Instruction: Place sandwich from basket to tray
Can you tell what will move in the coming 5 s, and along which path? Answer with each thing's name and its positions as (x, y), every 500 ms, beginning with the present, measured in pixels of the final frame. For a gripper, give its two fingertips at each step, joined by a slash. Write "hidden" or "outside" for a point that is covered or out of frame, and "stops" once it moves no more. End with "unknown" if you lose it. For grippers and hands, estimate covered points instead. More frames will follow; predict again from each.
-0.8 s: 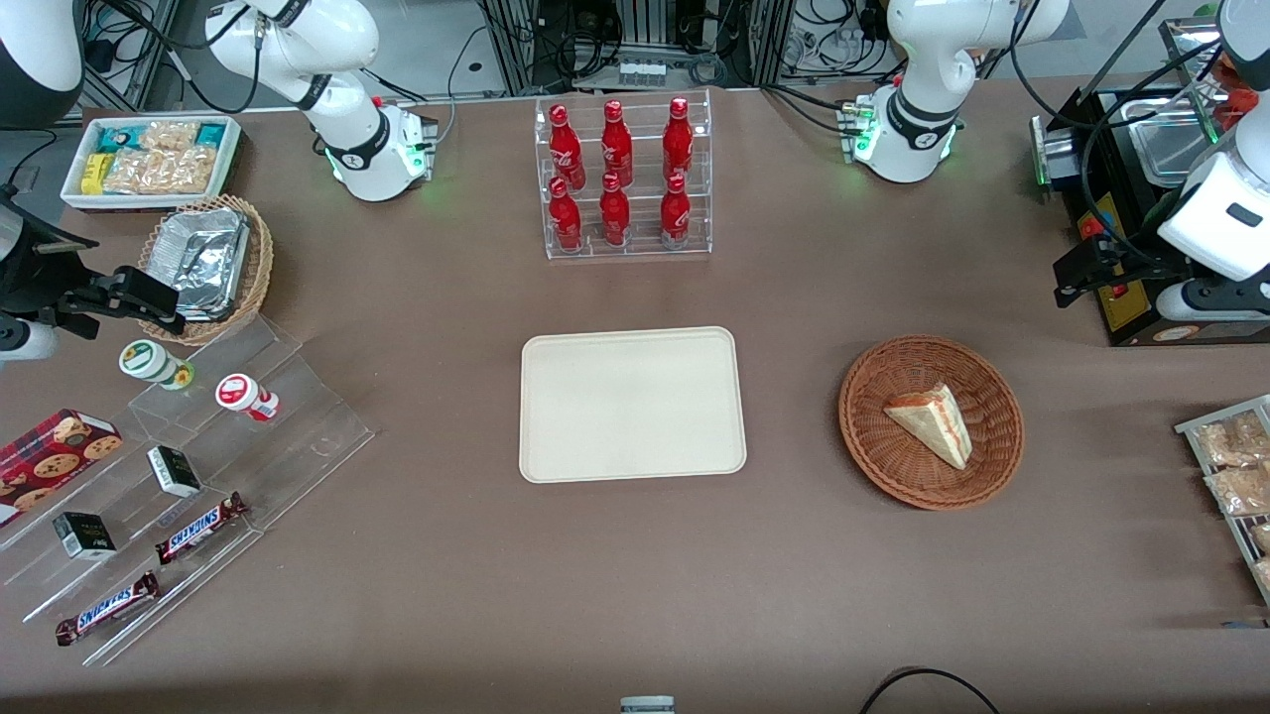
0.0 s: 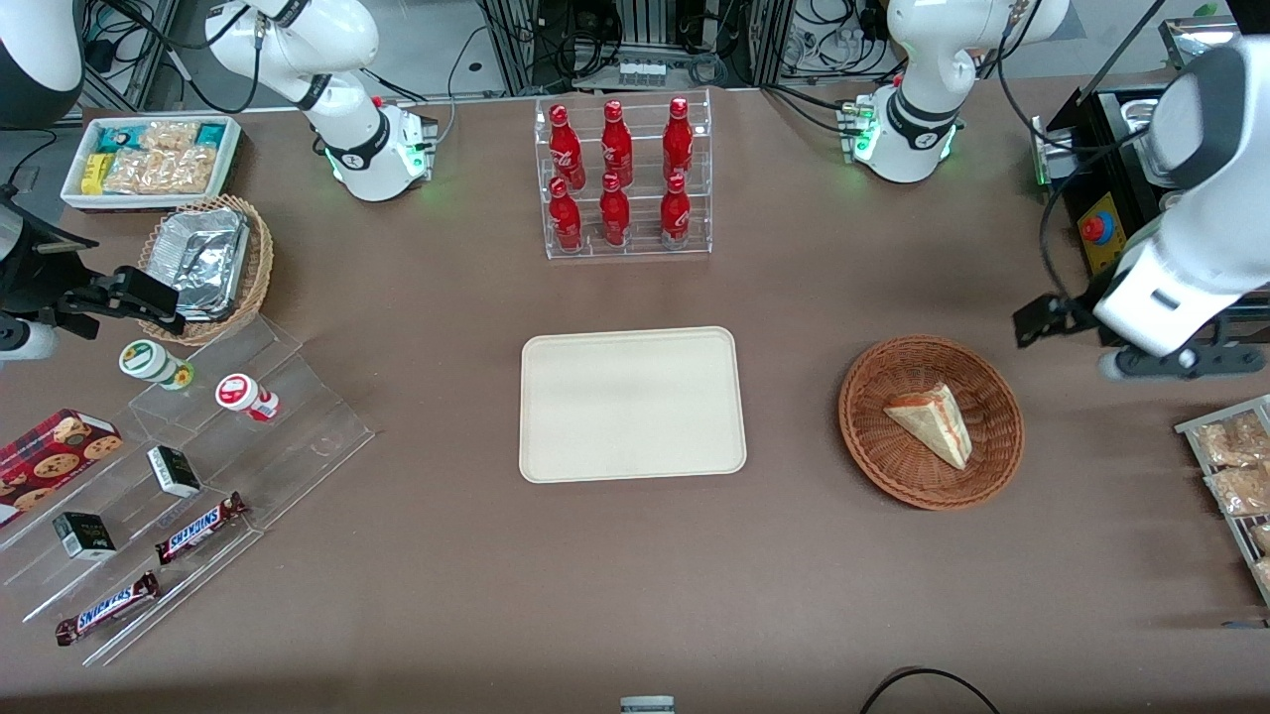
triangular sandwich: (933, 422) (933, 422) (933, 422) (933, 422) (933, 422) (933, 424) (923, 412) (859, 408) (762, 407) (671, 402) (635, 399)
gripper: (1023, 340)/(1098, 336) (974, 386)/(1032, 366) (949, 396)/(993, 365) (933, 408)/(973, 377) (922, 420)/(961, 389) (920, 425)/(939, 408) (917, 408)/(932, 397) (852, 379)/(871, 370) (728, 370)/(747, 364) (648, 377)/(665, 375) (624, 377)/(642, 376)

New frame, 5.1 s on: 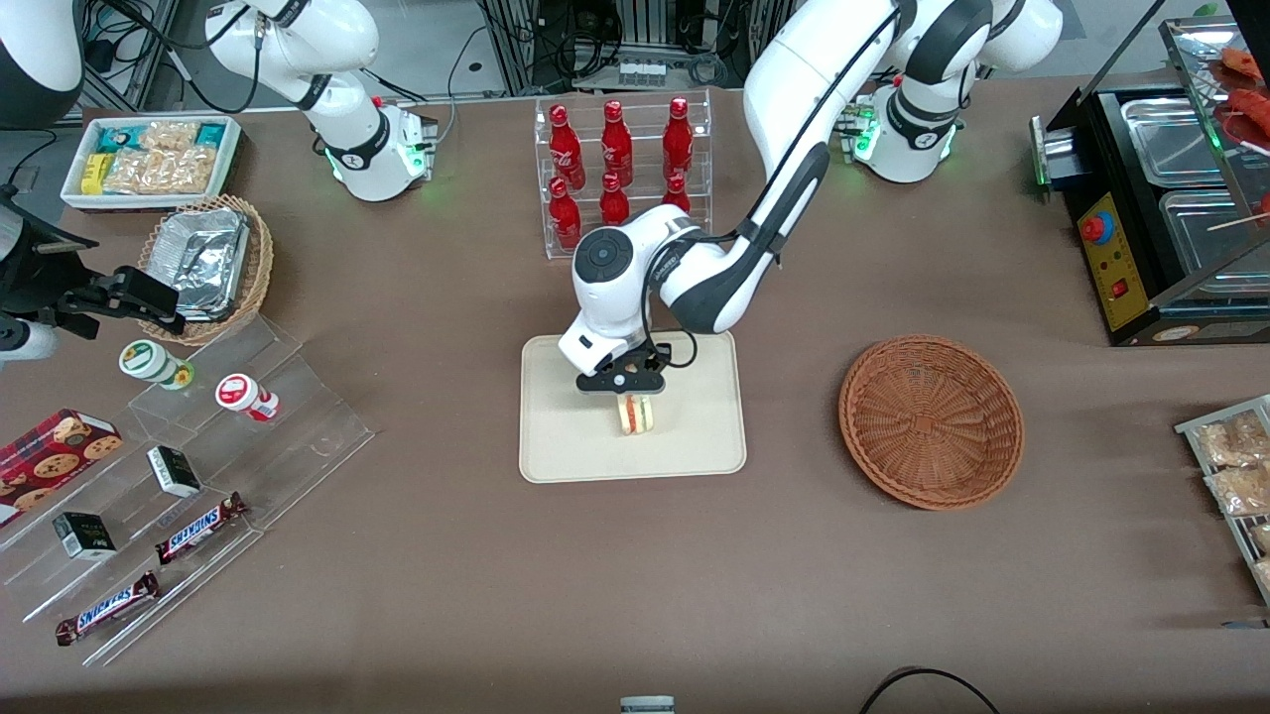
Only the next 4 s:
gripper: (625, 377)/(642, 377) (623, 371)/(640, 371) (605, 371)/(649, 372) (599, 371)/(656, 366) (691, 378)/(756, 360) (854, 345)/(926, 329) (998, 300)/(1075, 292) (1074, 289)/(1153, 284) (1089, 289)/(1171, 285)

